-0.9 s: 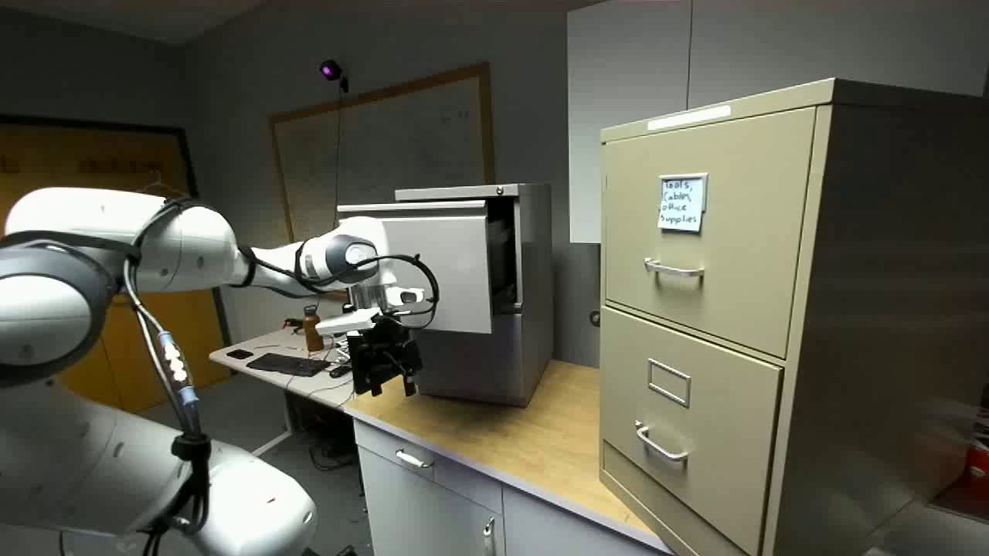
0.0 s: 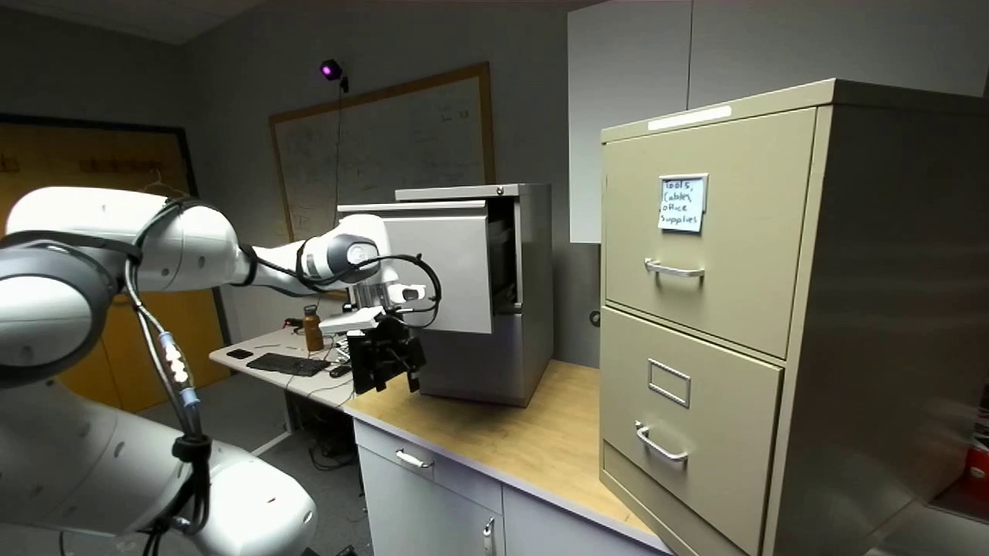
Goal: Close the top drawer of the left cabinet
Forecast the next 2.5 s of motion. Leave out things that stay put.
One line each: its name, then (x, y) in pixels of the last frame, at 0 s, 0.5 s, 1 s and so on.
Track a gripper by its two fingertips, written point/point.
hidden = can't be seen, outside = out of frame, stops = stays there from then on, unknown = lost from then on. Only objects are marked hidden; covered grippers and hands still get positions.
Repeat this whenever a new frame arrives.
gray cabinet drawer: (427, 267) (427, 267) (427, 267) (428, 267) (435, 263) (445, 258)
gripper: (415, 388)/(383, 388) (426, 340)/(398, 342) (417, 282)/(407, 284) (405, 254)/(404, 254) (409, 248)/(407, 249) (415, 241)/(413, 240)

